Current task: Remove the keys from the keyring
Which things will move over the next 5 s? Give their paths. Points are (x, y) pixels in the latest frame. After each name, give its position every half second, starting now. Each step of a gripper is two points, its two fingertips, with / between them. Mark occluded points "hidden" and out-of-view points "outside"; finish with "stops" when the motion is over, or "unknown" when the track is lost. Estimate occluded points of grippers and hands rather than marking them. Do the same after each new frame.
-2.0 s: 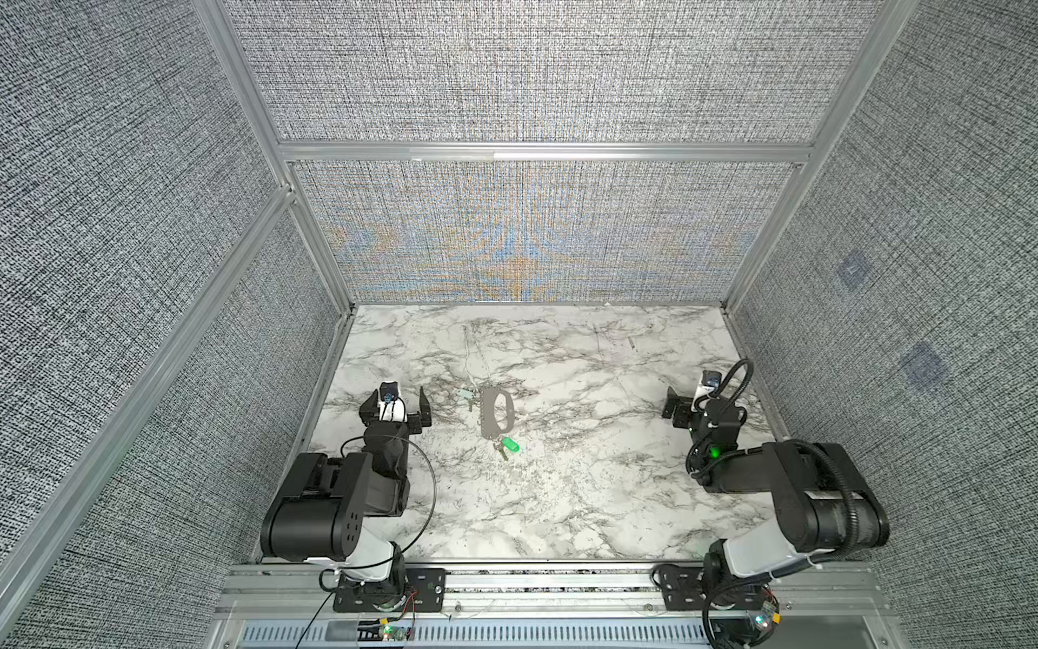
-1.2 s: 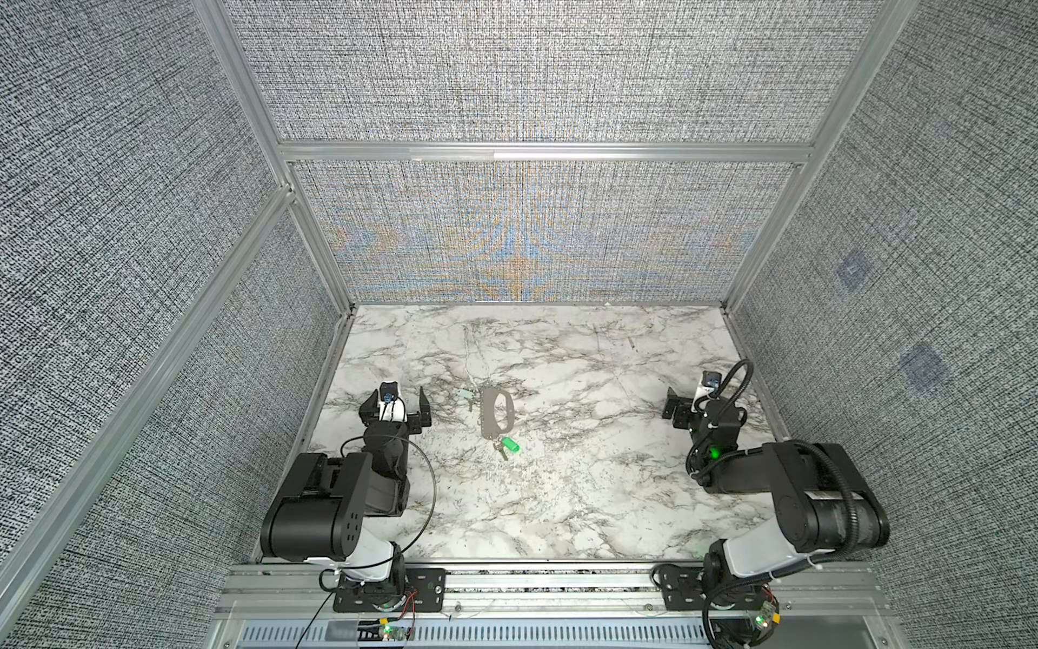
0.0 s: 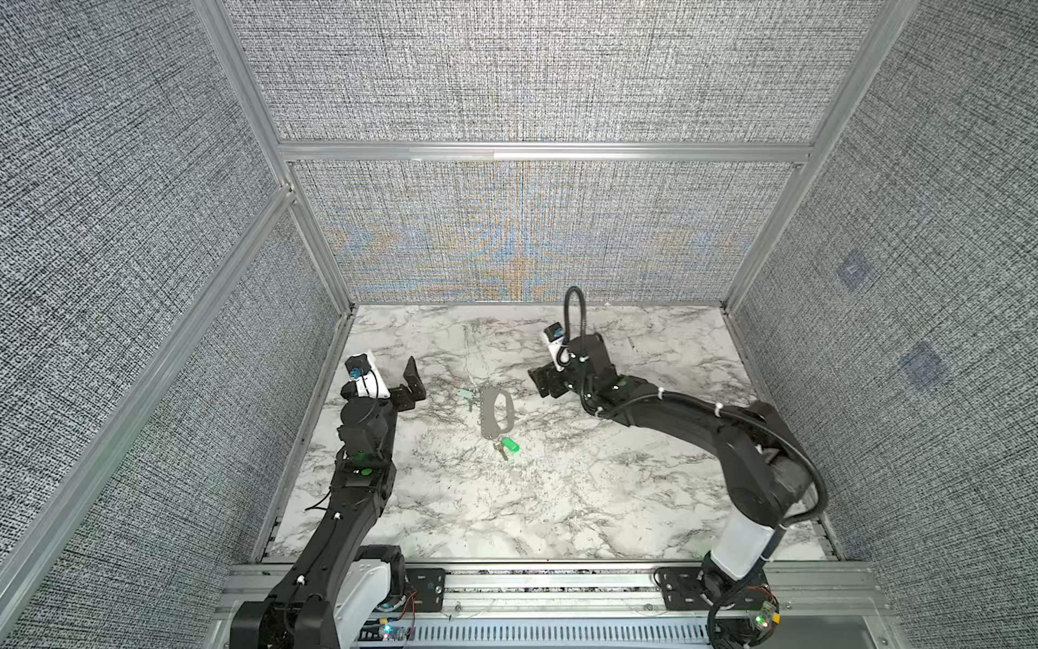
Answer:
grey metal keyring plate: (496, 410) (496, 410) (496, 410) (496, 410) (496, 412) (503, 401) (526, 413) (544, 419) (547, 422) stops
key with pale mint tag: (465, 396) (465, 396) (465, 396) (465, 396) (465, 396) (470, 399) (503, 424) (536, 447) (550, 454) (540, 454) (542, 459)
robot's left gripper: (368, 368)/(411, 359) (391, 381)/(428, 373) (404, 385)/(435, 378) (407, 386)/(436, 380) (408, 384)/(437, 378) (430, 371)/(453, 373) (475, 379)/(485, 389) (510, 396)/(515, 407) (538, 406)/(541, 414) (542, 405)/(545, 413) (548, 413)/(548, 414)
robot's right gripper: (531, 371)/(560, 356) (497, 421)/(512, 407) (494, 434)/(502, 424) (494, 436)/(497, 432) (494, 433)/(494, 433) (510, 408)/(510, 408) (533, 401)/(533, 400) (547, 402)/(547, 401) (549, 404)/(548, 403) (550, 409)/(549, 408) (551, 413)/(551, 412)

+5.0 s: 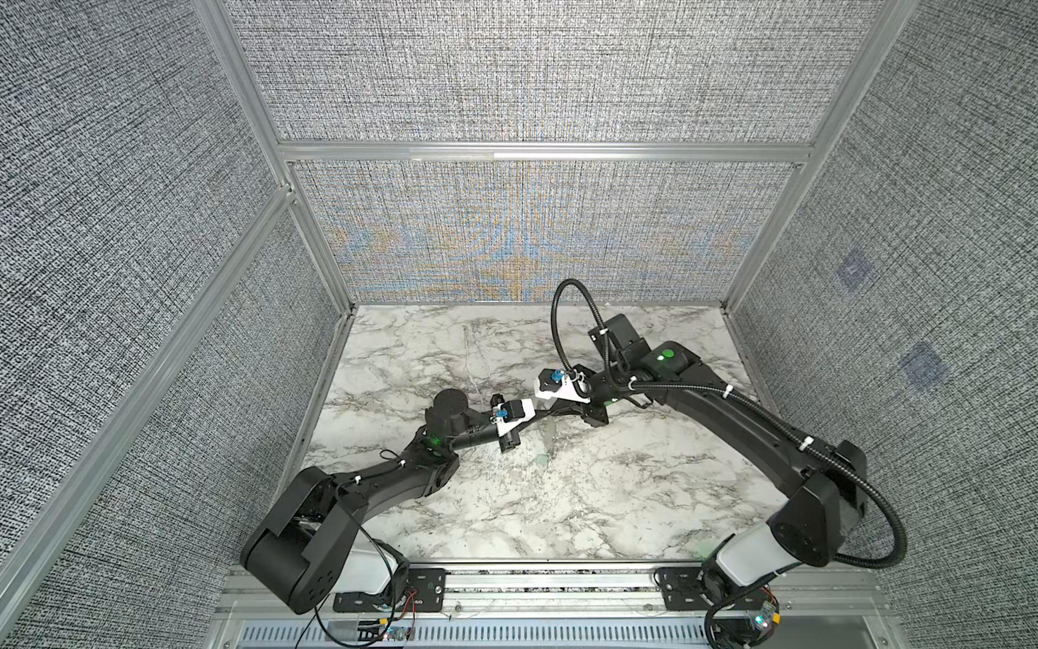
robot's right gripper: (551, 413)/(551, 412) (561, 413)/(561, 400) (573, 419)/(574, 406) (560, 415)/(561, 409) (562, 417)/(563, 406) (561, 420)/(562, 412) (561, 418)/(561, 417) (561, 419)/(561, 418) (566, 418)/(567, 406) (571, 432)/(575, 414) (557, 434)/(563, 415)

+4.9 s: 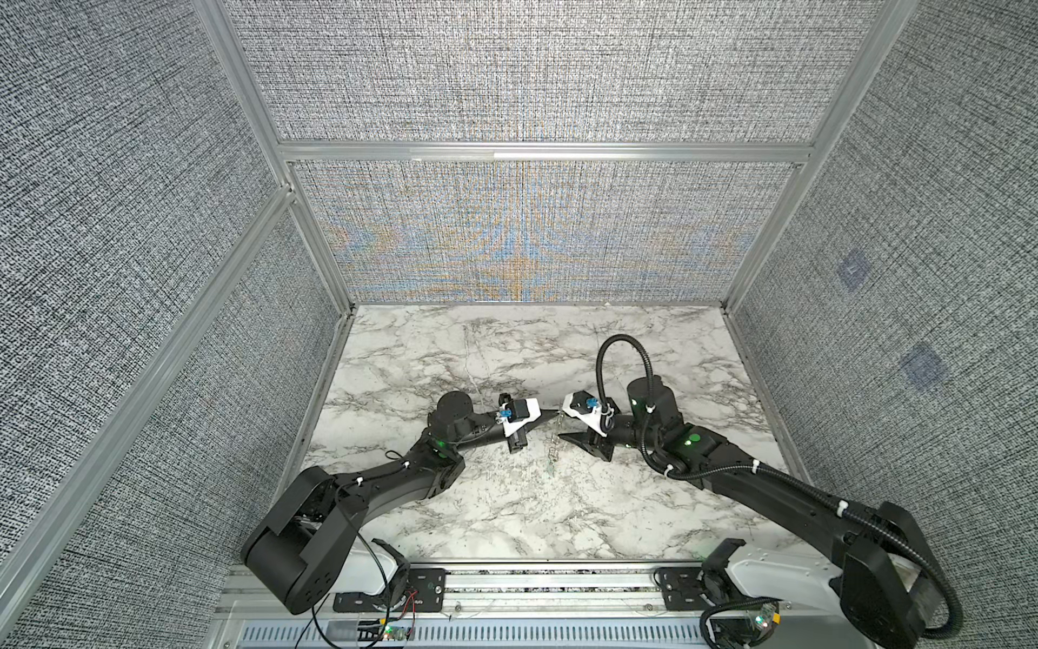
robot's right gripper: (559, 435)/(565, 415) (559, 438)/(564, 419) (567, 437)/(572, 418) (561, 437)/(564, 421) (558, 435)/(560, 425) (561, 435)/(562, 429) (563, 435)/(563, 432) (560, 430)/(561, 429) (561, 425)/(561, 424) (567, 416)/(568, 415) (573, 406)/(573, 405)

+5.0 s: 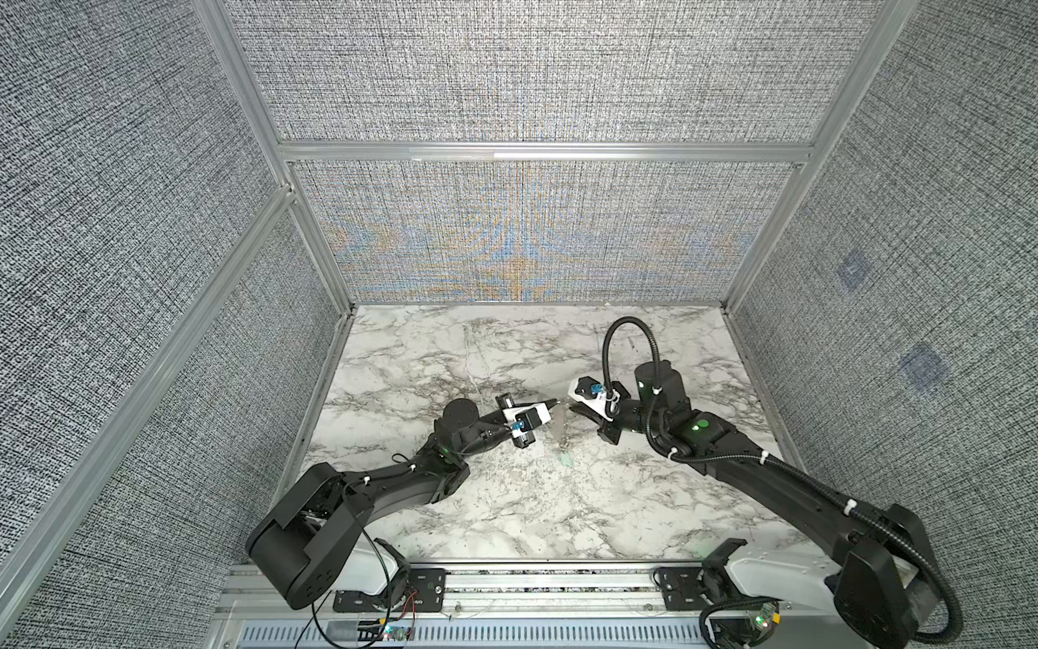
grey metal keyring plate: (560, 423) (560, 419) (564, 421) (566, 423) (567, 424) (567, 418) (569, 406) (573, 394) (576, 386) (582, 380) (588, 385)
key with pale mint tag: (564, 458) (555, 451) (562, 455) (560, 458) (565, 458) (564, 452) (568, 441) (568, 433) hidden hidden hidden
robot's left gripper: (554, 399)/(554, 400) (560, 393)/(560, 393) (567, 392)/(567, 393) (573, 396)/(573, 396) (576, 400)/(576, 401) (555, 381)/(563, 401) (552, 393)/(559, 411) (571, 396)/(577, 415) (583, 394)/(591, 414) (590, 392)/(599, 412) (587, 387)/(597, 406)
robot's right gripper: (573, 406)/(573, 405) (581, 397)/(581, 396) (584, 395)/(584, 393) (583, 395)/(583, 393) (582, 397)/(583, 395) (582, 389)/(582, 388) (582, 381)/(582, 379) (586, 371)/(587, 370) (590, 366)/(591, 365) stops

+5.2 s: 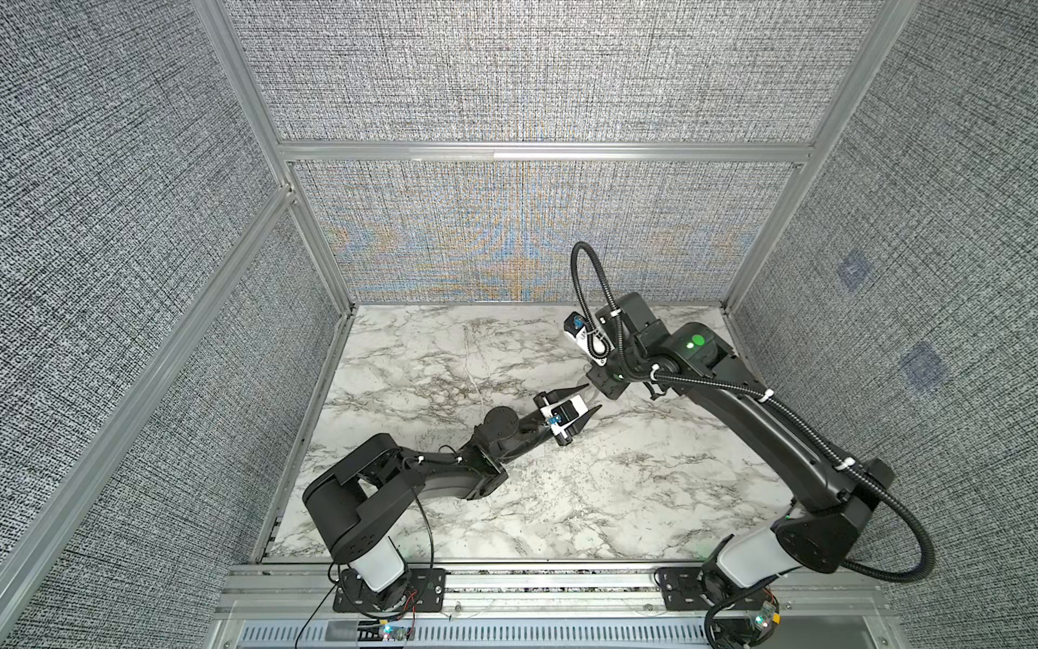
robot's left gripper: (588, 385)/(600, 404) (586, 375)/(599, 391) (582, 371)/(595, 385) (582, 371)/(590, 379) (580, 374)/(586, 380) (581, 375)/(584, 378) (582, 375)/(583, 377) (581, 383)/(582, 384) stops
robot's right gripper: (596, 367)/(597, 366) (595, 369)/(596, 368) (592, 372)/(593, 371) (591, 374)/(592, 373) (591, 374)/(592, 373) (590, 374)/(591, 373) (589, 372)/(590, 371) (595, 377)/(596, 376) (592, 384)/(593, 383) stops

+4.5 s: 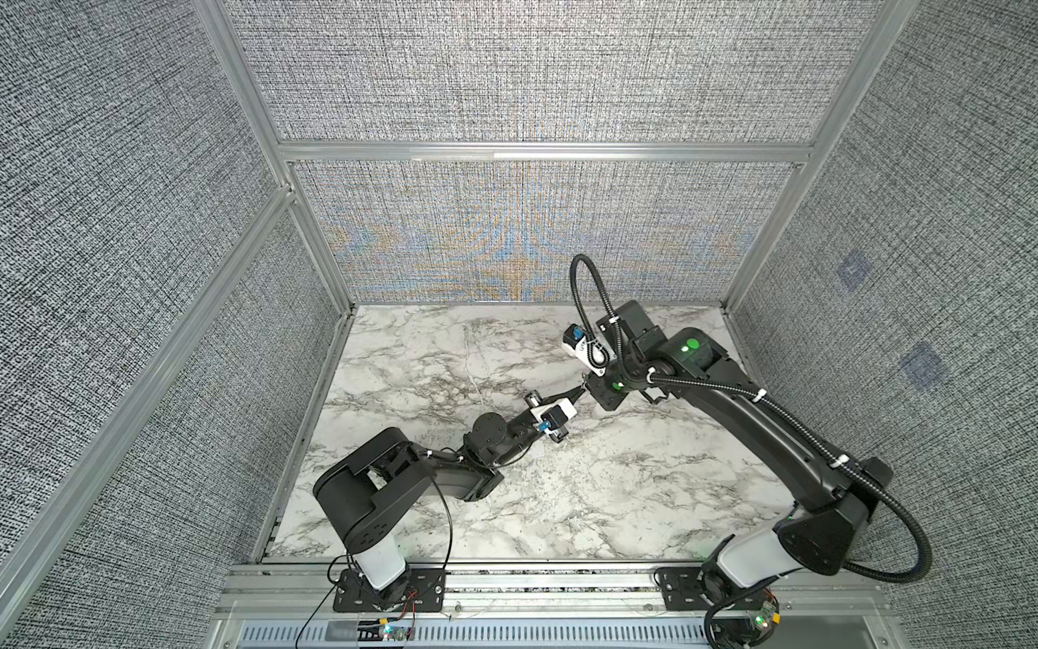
robot's right gripper: (590, 386)/(591, 385) (591, 388)/(592, 387) (597, 386)/(598, 385) (597, 379)/(597, 378) (594, 375)/(595, 374) (592, 373)/(593, 372) (592, 373)/(593, 372) (595, 375)/(596, 374) (603, 381)/(604, 380) (601, 389)/(602, 388) (616, 389)/(617, 388)

